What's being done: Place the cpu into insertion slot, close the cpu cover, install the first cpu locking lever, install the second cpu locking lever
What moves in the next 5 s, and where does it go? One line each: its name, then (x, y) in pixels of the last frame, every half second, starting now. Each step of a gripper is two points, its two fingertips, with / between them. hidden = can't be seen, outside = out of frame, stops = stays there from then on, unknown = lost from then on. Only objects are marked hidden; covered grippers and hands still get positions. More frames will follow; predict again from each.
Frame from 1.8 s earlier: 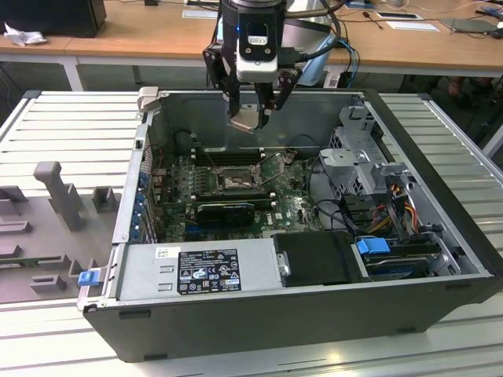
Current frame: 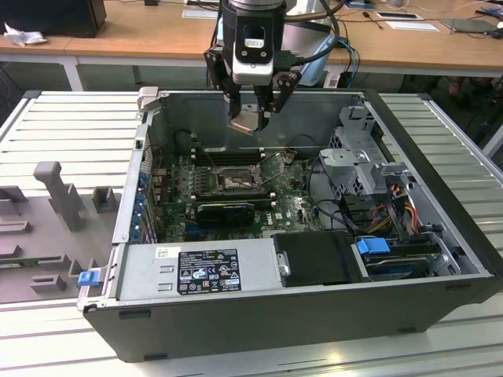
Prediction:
gripper: (261, 128)/(237, 118) (261, 129)/(238, 118) (261, 129)/(238, 118) (261, 129)/(238, 118) (261, 130)/(239, 118) (261, 130)/(239, 119) (261, 131)/(240, 119) (261, 132)/(241, 119) (261, 133)/(243, 120) (260, 136)/(244, 121) (259, 139)/(243, 124)

